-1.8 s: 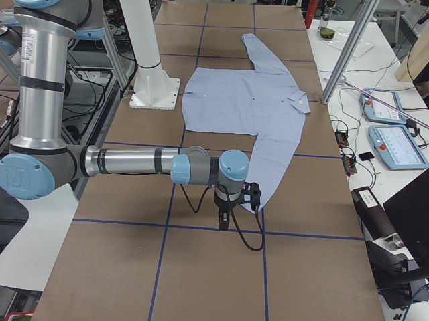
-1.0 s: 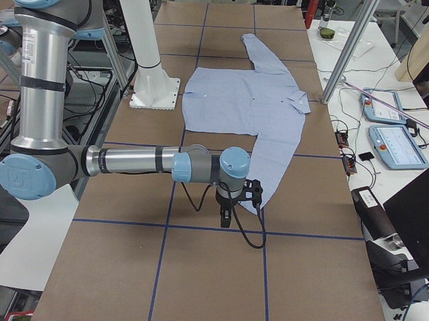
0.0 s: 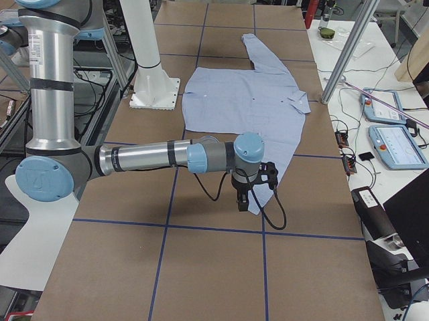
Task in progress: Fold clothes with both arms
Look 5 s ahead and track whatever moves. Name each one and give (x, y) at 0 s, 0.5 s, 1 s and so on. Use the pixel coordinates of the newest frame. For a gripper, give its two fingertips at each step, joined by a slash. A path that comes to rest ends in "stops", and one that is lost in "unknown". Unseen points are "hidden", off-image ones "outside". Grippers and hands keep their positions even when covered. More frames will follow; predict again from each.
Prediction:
robot's right gripper: (239, 185)/(241, 207) (244, 192)/(245, 214) (243, 192)/(242, 213) (243, 195)/(243, 213) (245, 195)/(245, 210) (243, 196)/(244, 210) (243, 198)/(243, 210) (242, 198)/(242, 210) (241, 197)/(241, 208) (240, 199)/(240, 208) (240, 201)/(240, 204)

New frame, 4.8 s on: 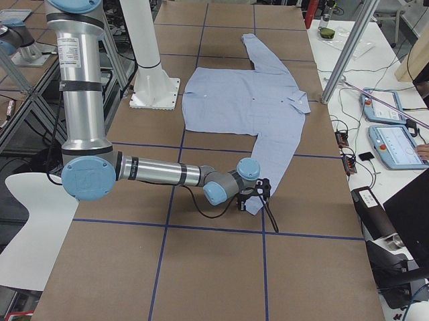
light blue long-sleeved shirt: (251, 110) (251, 110) (251, 110) (250, 107) (249, 105) (248, 102) (247, 99) stops
robot's right gripper: (240, 200)/(240, 206) (240, 200)/(240, 202) (244, 196)/(244, 196) (248, 178)/(248, 178) (261, 138)/(261, 139) (265, 99)/(266, 99) (270, 79)/(270, 79) (273, 76)/(274, 76) (272, 74)/(272, 75) (268, 72)/(268, 72) (263, 71)/(263, 72)

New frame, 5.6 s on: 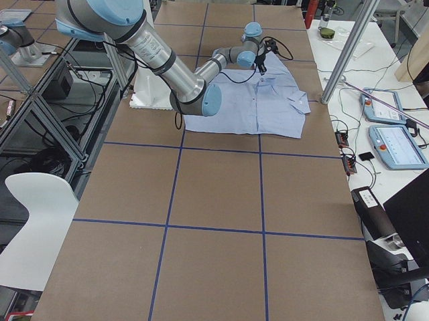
robot's left gripper: outside/(251, 0) outside/(251, 0) outside/(253, 2) (252, 9)/(253, 14) (247, 24)/(250, 29) (244, 31)/(247, 35) (244, 31)/(247, 35) (245, 32)/(247, 35) stops
robot's right gripper: (261, 73)/(262, 74) (254, 59)/(259, 68) (251, 57)/(255, 67) (249, 71)/(252, 83) (252, 79)/(256, 90) (255, 87)/(260, 99) stops

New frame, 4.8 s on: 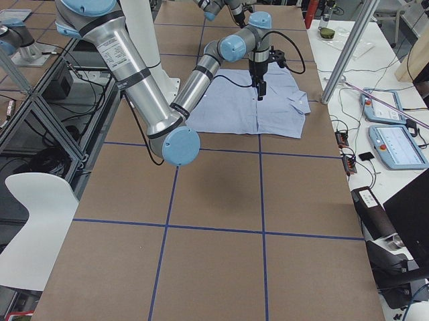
robot's left gripper: (245, 35)/(246, 36) (245, 35)/(245, 36) (247, 33)/(247, 33) (253, 35)/(253, 35) (260, 45)/(260, 45) (266, 61)/(266, 61) (264, 72)/(264, 72) (260, 89)/(260, 90) (250, 101)/(250, 101) (244, 98)/(249, 103) (238, 86)/(241, 92)
robot's right gripper: (254, 88)/(260, 100) (254, 88)/(260, 100) (254, 90)/(259, 102) (253, 94)/(258, 107) (248, 103)/(253, 116) (246, 117)/(252, 132) (246, 125)/(253, 140) (246, 126)/(253, 141) (246, 126)/(253, 141) (246, 124)/(252, 139) (244, 119)/(248, 134)

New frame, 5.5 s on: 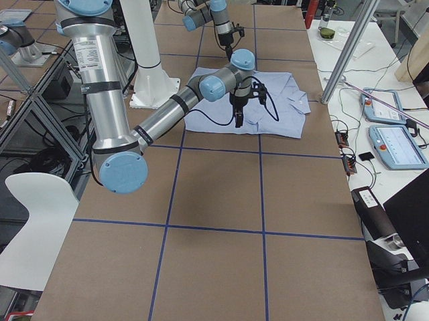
robot's left gripper: (231, 63)/(232, 68) (229, 50)/(229, 55) (227, 47)/(227, 52) stops
robot's right gripper: (235, 111)/(237, 127) (216, 108)/(216, 123) (200, 108)/(198, 122) (191, 112)/(189, 125) (190, 117)/(188, 129) (188, 120)/(186, 132) (186, 122)/(184, 131) (186, 123)/(184, 132) (188, 125)/(186, 134) stops

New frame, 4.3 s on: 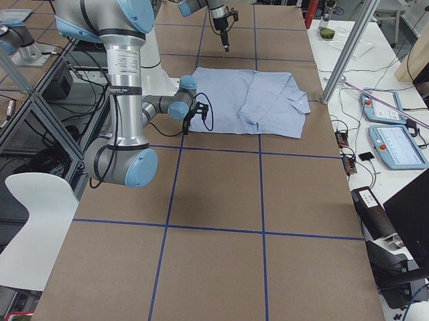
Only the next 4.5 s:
robot's left gripper: (227, 47)/(227, 52) (227, 47)/(227, 52) (228, 47)/(227, 52) (228, 47)/(228, 52) (228, 47)/(228, 52) (228, 47)/(228, 52) (223, 48)/(225, 54) (211, 55)/(213, 62) (207, 61)/(208, 69) (205, 64)/(206, 70)
robot's right gripper: (188, 125)/(186, 134) (188, 127)/(186, 133) (188, 127)/(187, 132) (188, 128)/(187, 131) (188, 129)/(188, 129) (189, 126)/(189, 126) (192, 122)/(192, 122) (194, 119)/(194, 119) stops

